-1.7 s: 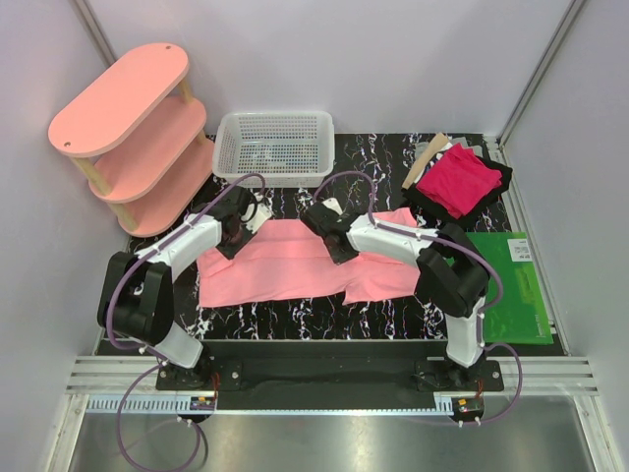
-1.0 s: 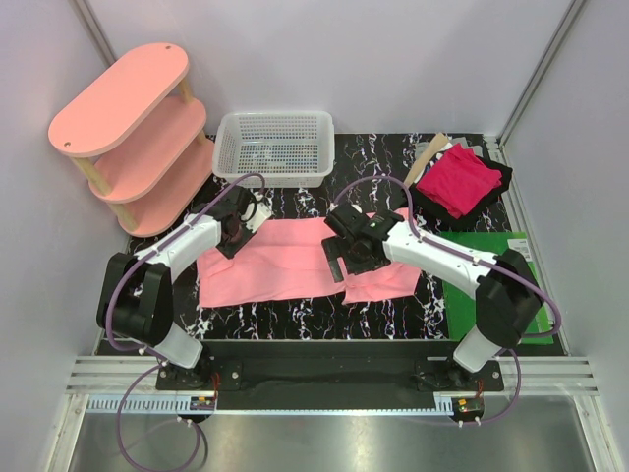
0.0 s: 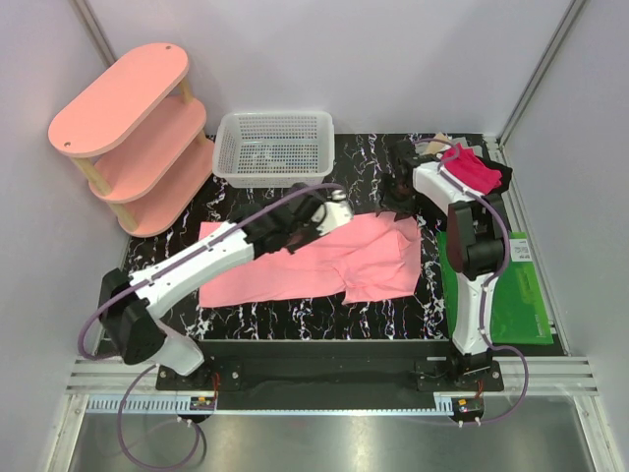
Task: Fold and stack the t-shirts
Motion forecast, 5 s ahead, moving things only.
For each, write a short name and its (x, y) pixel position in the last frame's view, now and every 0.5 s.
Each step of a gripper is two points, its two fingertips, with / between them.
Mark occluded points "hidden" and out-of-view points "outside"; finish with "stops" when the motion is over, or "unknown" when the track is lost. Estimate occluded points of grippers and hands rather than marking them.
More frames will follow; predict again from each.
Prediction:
robot's left gripper: (295, 230)/(300, 238) (365, 253)/(366, 261) (383, 262)/(387, 275) (379, 252)/(392, 277) (383, 260)/(396, 281) (386, 265)/(389, 270) (382, 271)/(382, 271) (387, 275)/(387, 275) (358, 258)/(368, 279) (244, 240)/(261, 256) (210, 255)/(228, 268)
robot's right gripper: (378, 215)/(394, 219) (381, 213)/(392, 217) (380, 211)/(389, 215) (377, 210)/(385, 214) (377, 211)/(382, 214) (377, 214)/(381, 216) (378, 214)/(381, 216) (378, 214)/(380, 216) (381, 212)/(383, 214) (392, 211)/(396, 213) (384, 265)/(394, 267)

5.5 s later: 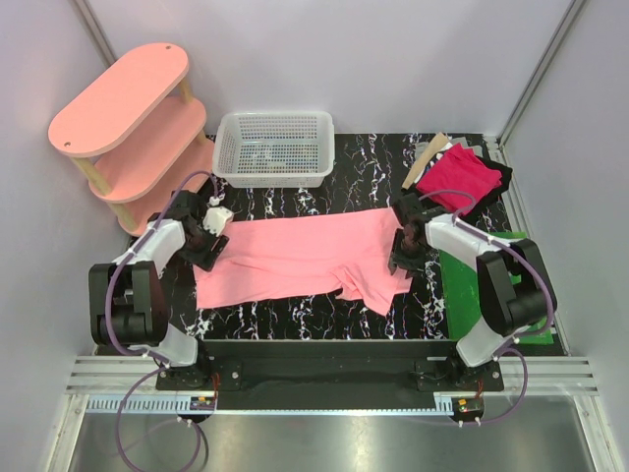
robot's left gripper: (194, 258)/(211, 268) (200, 264)/(200, 264) (196, 256)/(215, 268) (195, 293)/(210, 308) (198, 295)/(205, 302) (194, 265)/(210, 278) (198, 264)/(212, 274) (203, 268)/(205, 269) stops
robot's right gripper: (393, 272)/(406, 276) (400, 264)/(402, 264) (393, 247)/(397, 249) (376, 262)/(407, 271) (376, 289)/(408, 296) (383, 248)/(410, 257) (384, 255)/(402, 262) (384, 257)/(393, 261) (388, 266)/(388, 266) (385, 270)/(395, 275) (385, 270)/(386, 271)

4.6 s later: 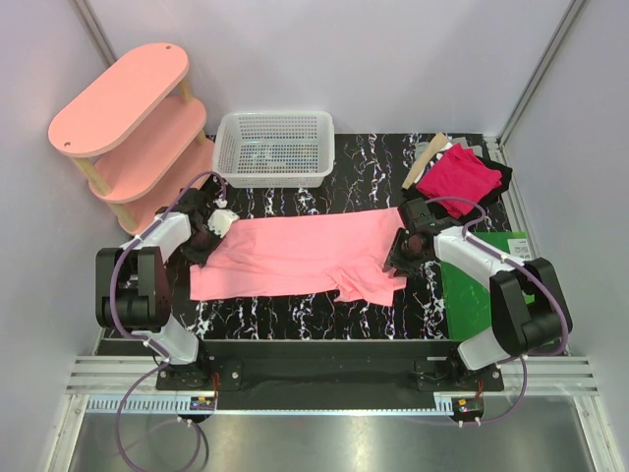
pink t-shirt: (305, 256) (305, 256) (305, 258) (311, 267) (311, 267) (311, 267) (309, 265) (310, 245) (312, 226) (338, 267) (313, 274)
robot's left gripper: (203, 264)/(203, 264) (203, 264)/(203, 264) (193, 235)/(193, 235) (195, 272)/(198, 274) (195, 277)/(203, 283) (197, 272)/(197, 272) (193, 259)/(194, 260) (195, 263)/(195, 263) (144, 170)/(144, 170) (115, 227)/(115, 227) (178, 202)/(178, 202)
robot's right gripper: (385, 270)/(393, 274) (385, 270)/(385, 270) (392, 239)/(392, 239) (401, 251)/(401, 251) (400, 254)/(400, 254) (400, 254)/(400, 254) (400, 253)/(400, 253) (400, 252)/(400, 252) (430, 188)/(430, 188) (504, 229)/(504, 229) (433, 202)/(433, 202)

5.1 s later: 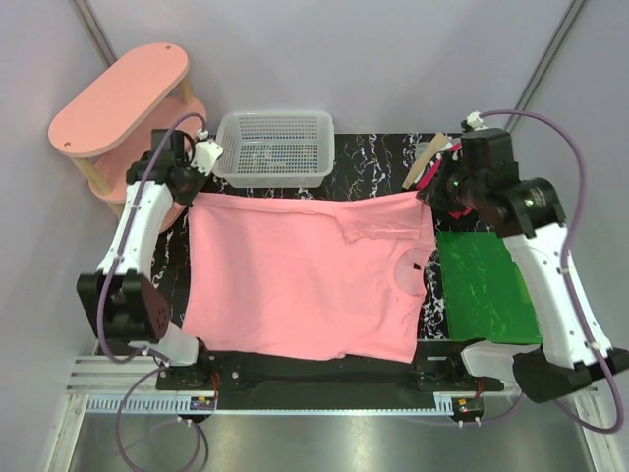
pink t-shirt: (307, 275) (314, 256) (313, 270) (311, 273) (306, 264) (305, 254) (304, 259) stops
robot's left gripper: (188, 197)/(188, 197) (199, 192)/(199, 192) (196, 231)/(196, 231) (198, 200)/(198, 200) (193, 247)/(193, 247) (200, 170)/(200, 170) (204, 234)/(204, 234) (200, 225)/(208, 233) (205, 211)/(229, 233) (257, 209)/(275, 232) (248, 212)/(266, 231)
robot's right gripper: (421, 194)/(421, 194) (411, 186)/(411, 186) (415, 226)/(415, 226) (410, 218)/(410, 218) (413, 248)/(413, 248) (404, 196)/(404, 196) (399, 220)/(399, 220) (388, 232)/(410, 245) (378, 236)/(400, 243) (386, 233)/(403, 240) (388, 222)/(402, 229)

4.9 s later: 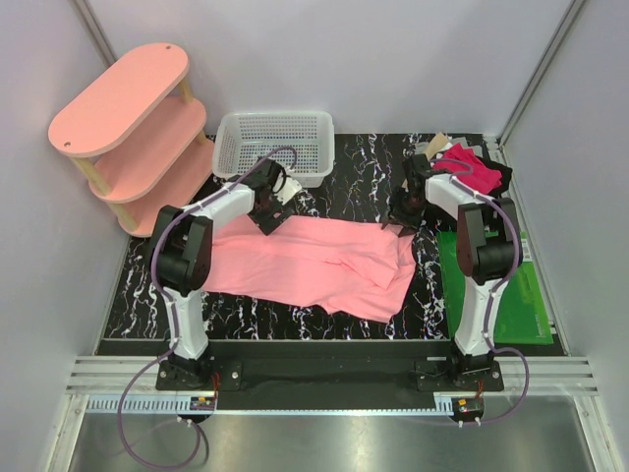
robot's left gripper: (250, 211)/(268, 230) (248, 226)/(265, 244) (243, 221)/(263, 239) (241, 226)/(261, 242) (236, 222)/(256, 237) (234, 222)/(253, 237) (233, 227)/(252, 243) (232, 234)/(251, 249) (230, 237)/(249, 252) (223, 238)/(243, 252) (224, 229)/(244, 243)
robot's right gripper: (384, 227)/(399, 234) (390, 206)/(405, 215) (362, 214)/(381, 214) (360, 261)/(370, 258) (349, 263)/(357, 261) (346, 257)/(354, 255) (354, 256)/(363, 255) (357, 256)/(358, 256) stops

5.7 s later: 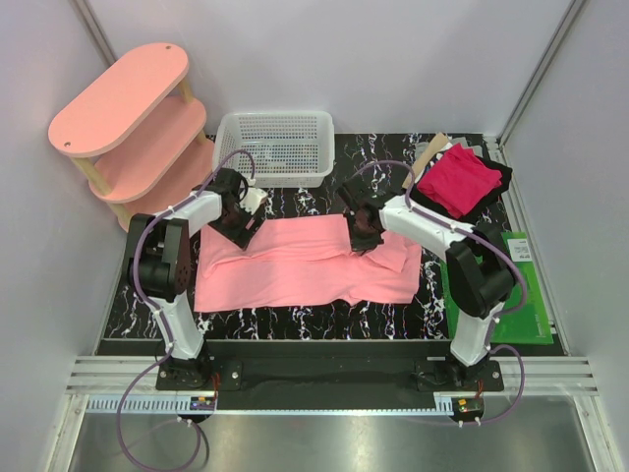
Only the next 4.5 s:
robot's left gripper: (226, 235)/(245, 248) (226, 235)/(245, 248) (226, 235)/(245, 248) (225, 234)/(245, 248) (227, 238)/(246, 252) (331, 228)/(341, 254) (345, 244)/(358, 267) (299, 277)/(312, 296) (275, 287)/(288, 304) (257, 283)/(271, 300)
robot's right gripper: (360, 253)/(360, 253) (364, 259)/(364, 259) (362, 278)/(379, 277) (397, 246)/(400, 246) (396, 231)/(399, 231) (394, 231)/(397, 232) (393, 231)/(396, 232) (396, 224)/(402, 226) (387, 260)/(395, 263) (385, 264)/(391, 267)

